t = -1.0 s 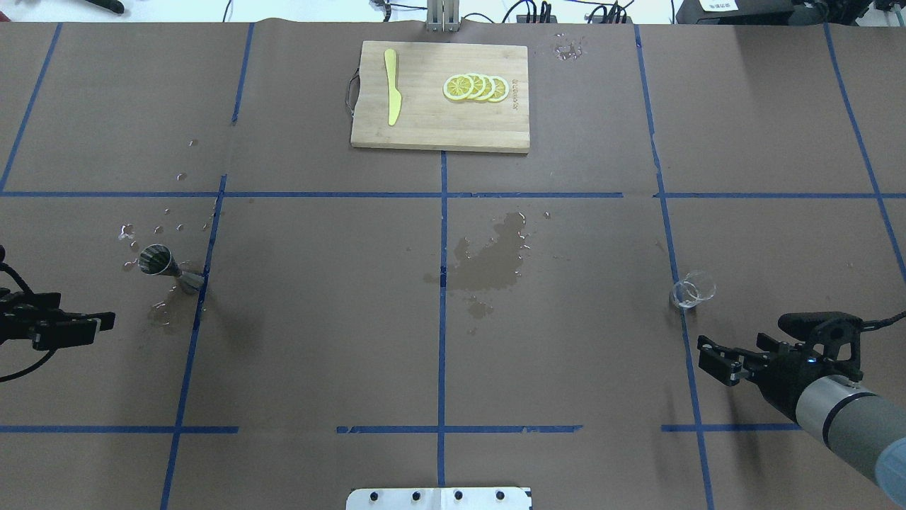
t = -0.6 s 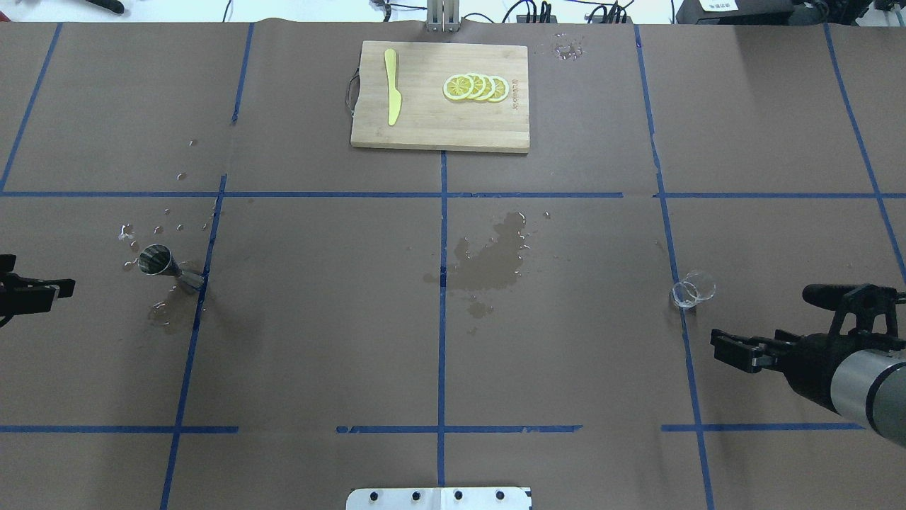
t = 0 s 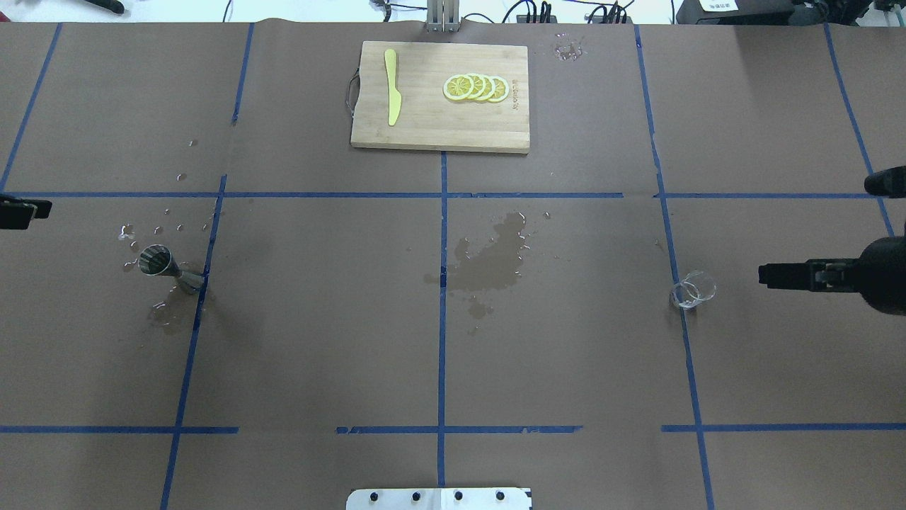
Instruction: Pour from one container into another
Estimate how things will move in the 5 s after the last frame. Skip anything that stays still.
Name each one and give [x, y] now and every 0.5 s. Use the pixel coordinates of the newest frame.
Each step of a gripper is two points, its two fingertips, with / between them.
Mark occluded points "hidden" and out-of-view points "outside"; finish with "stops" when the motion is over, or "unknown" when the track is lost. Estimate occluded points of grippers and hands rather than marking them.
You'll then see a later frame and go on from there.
robot's left gripper: outside/[49, 213] outside/[16, 144] outside outside outside outside outside stops
robot's right gripper: [760, 275]/[827, 274] [840, 212]/[905, 198] outside outside outside outside outside outside outside outside outside

